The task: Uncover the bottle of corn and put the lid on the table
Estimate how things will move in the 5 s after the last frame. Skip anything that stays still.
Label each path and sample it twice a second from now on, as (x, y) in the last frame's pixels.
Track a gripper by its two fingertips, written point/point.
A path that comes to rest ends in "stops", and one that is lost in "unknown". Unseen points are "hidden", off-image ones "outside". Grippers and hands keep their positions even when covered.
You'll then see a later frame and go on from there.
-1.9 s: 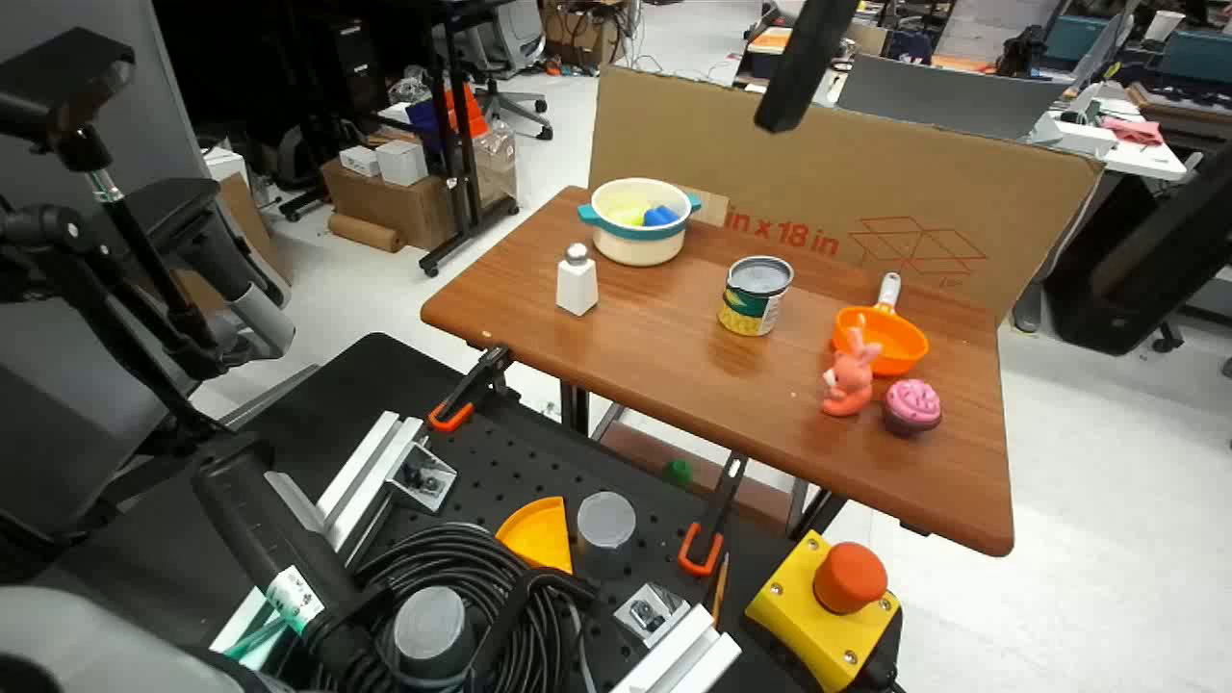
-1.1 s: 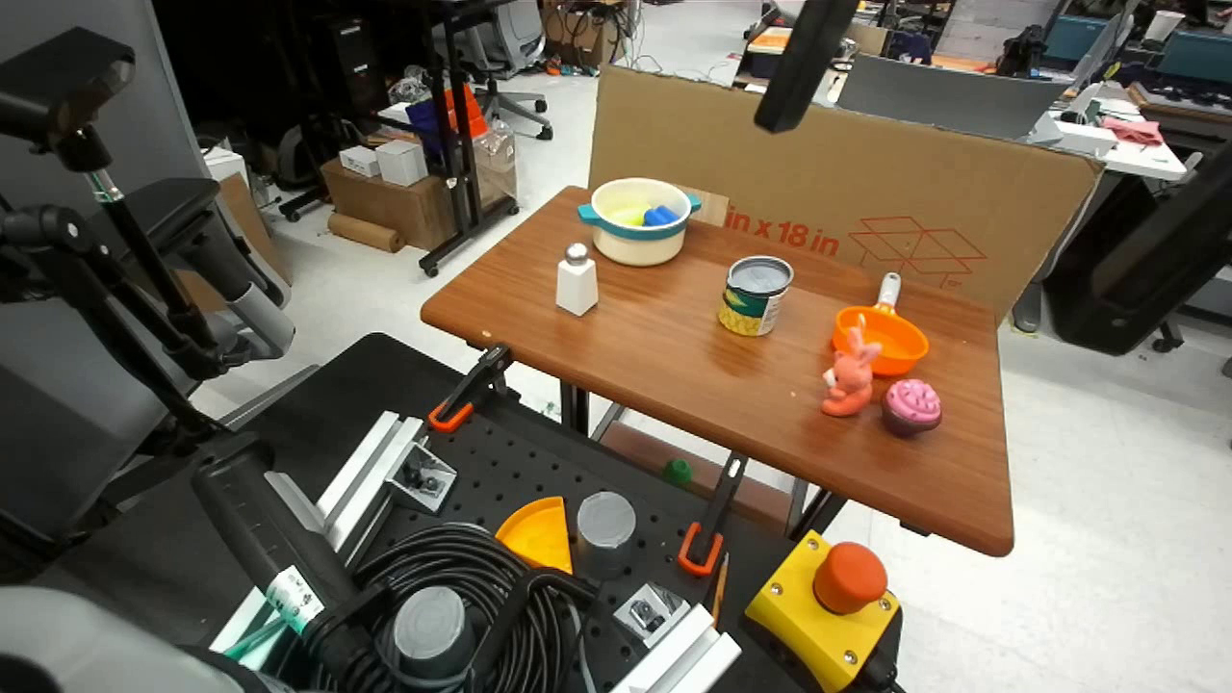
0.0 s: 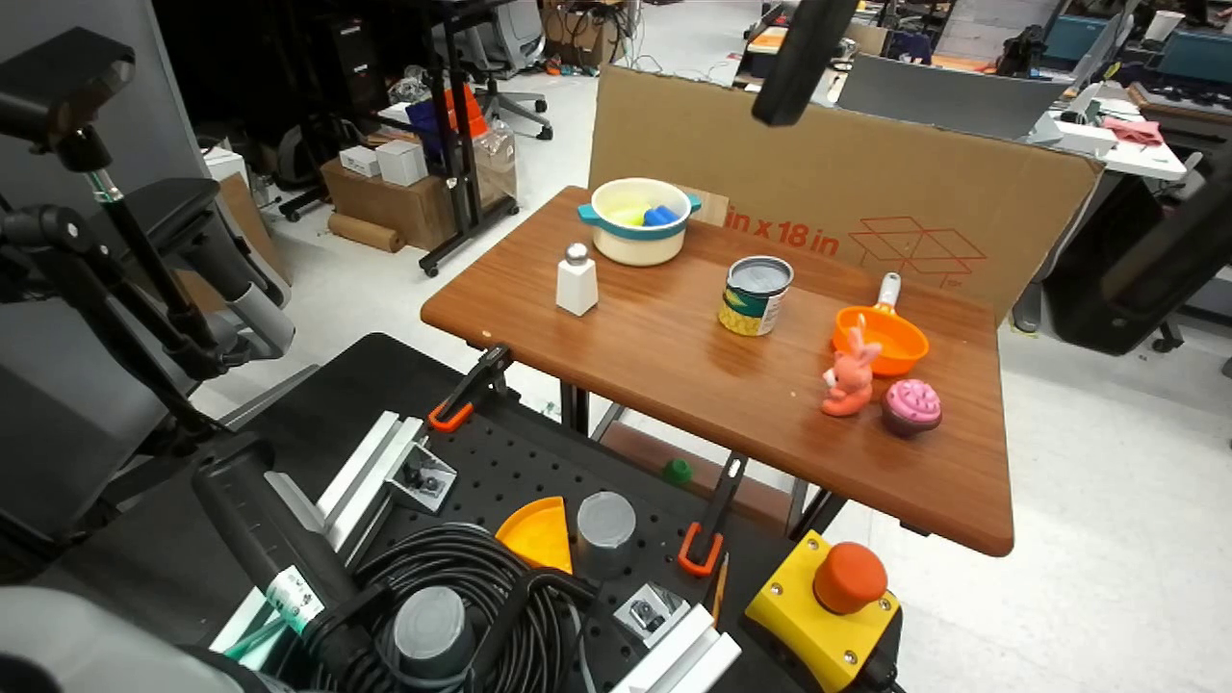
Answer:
gripper: (1132, 301)/(802, 136) (1137, 300)/(805, 134) (1094, 278)/(781, 136) (1010, 207)/(765, 106) (976, 133)/(788, 41) (997, 135)/(834, 59) (1010, 145)/(843, 68) (944, 115)/(773, 46) (945, 128)/(776, 56) (967, 111)/(803, 47) (943, 103)/(801, 57)

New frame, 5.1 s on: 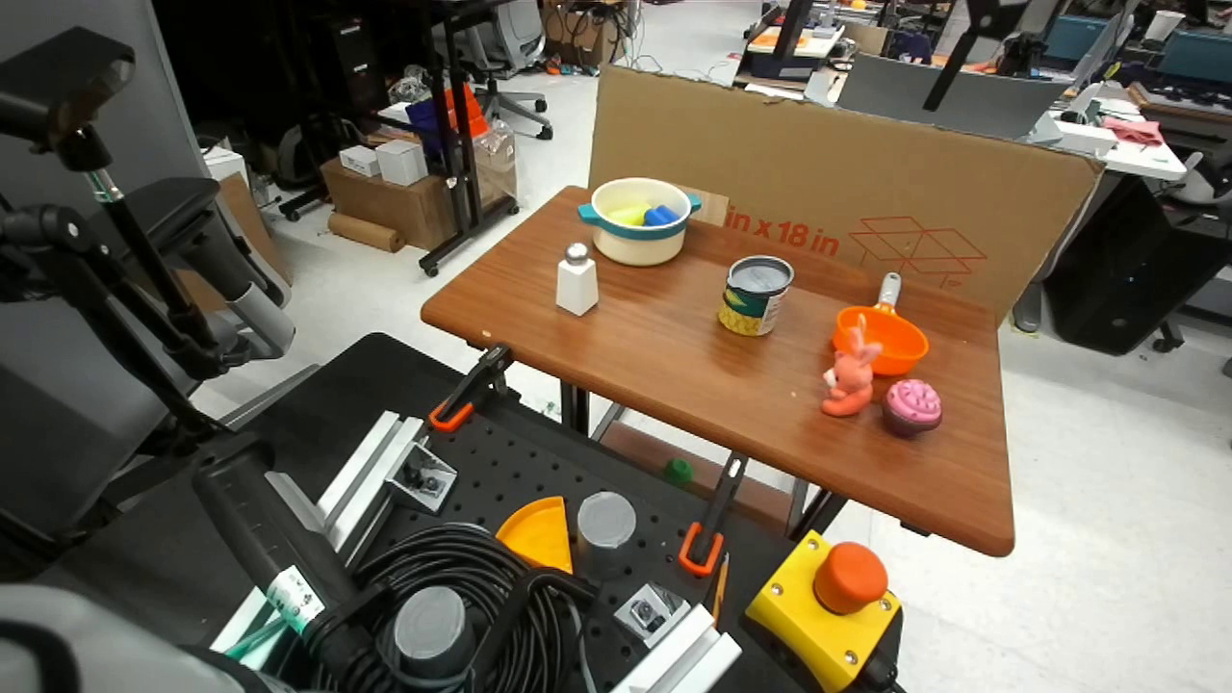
gripper: (932, 108)/(794, 65) (929, 114)/(795, 70) (968, 70)/(846, 27) (941, 112)/(838, 71) (878, 181)/(779, 143) (872, 223)/(767, 191) (885, 207)/(782, 179) (885, 210)/(782, 182) (892, 207)/(791, 181) (853, 247)/(760, 221) (836, 252)/(744, 235)

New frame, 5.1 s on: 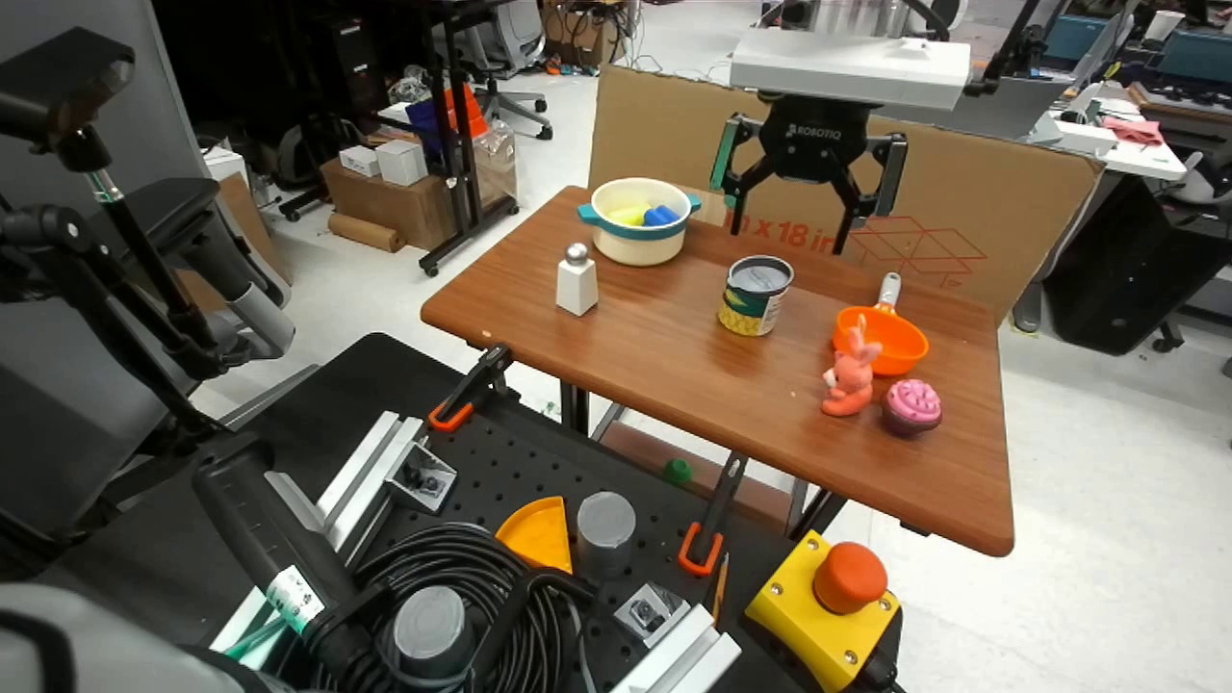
gray round lid: (760, 275) (760, 275) (760, 275) (760, 275) (760, 275) (760, 275) (752, 274) (745, 269) (733, 251) (719, 226) (712, 218)
gripper: (834, 250)/(742, 233) (818, 251)/(729, 233) (825, 253)/(738, 234) (830, 252)/(746, 231) (819, 266)/(736, 242) (814, 274)/(732, 249) (790, 282)/(746, 267) (771, 276)/(767, 274) (776, 264)/(773, 262) (765, 215)/(761, 214) (748, 218)/(744, 217)

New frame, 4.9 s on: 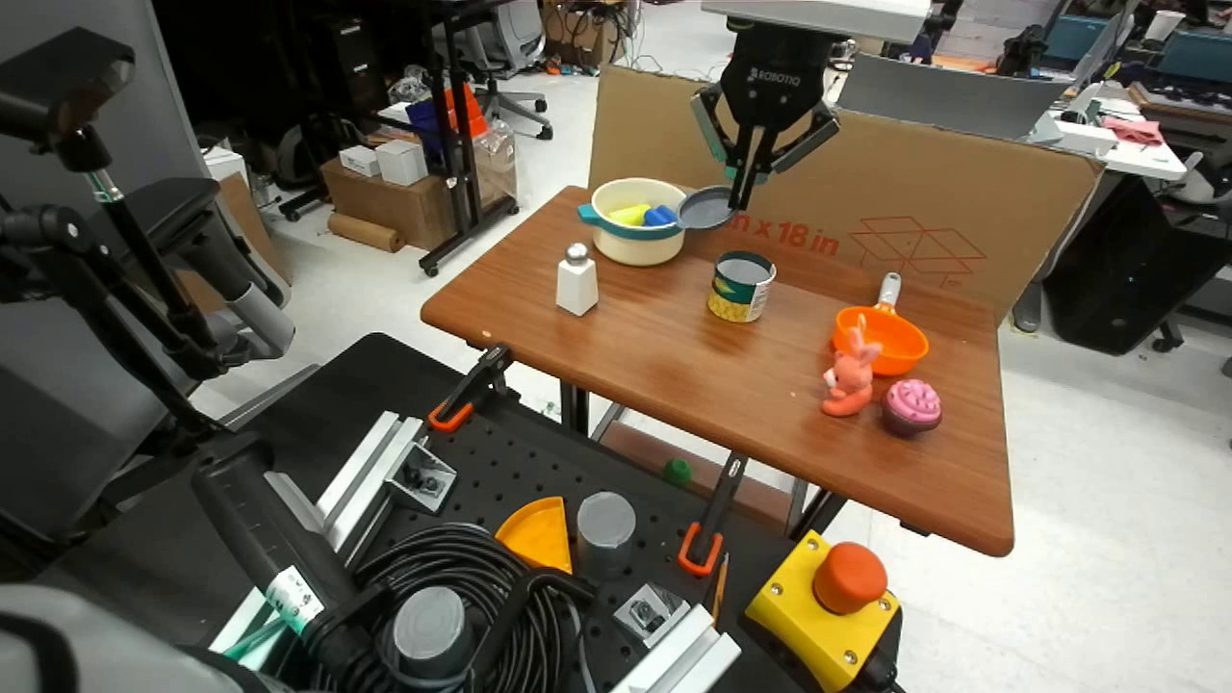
gray round lid: (708, 208) (722, 247) (736, 287) (748, 324) (732, 334) (726, 363) (726, 375) stops
gripper: (742, 207)/(738, 206) (781, 259)/(777, 258) (788, 304)/(783, 304) (787, 315)/(783, 315) (769, 327)/(765, 326) (777, 336)/(734, 327) (803, 330)/(707, 311) stops

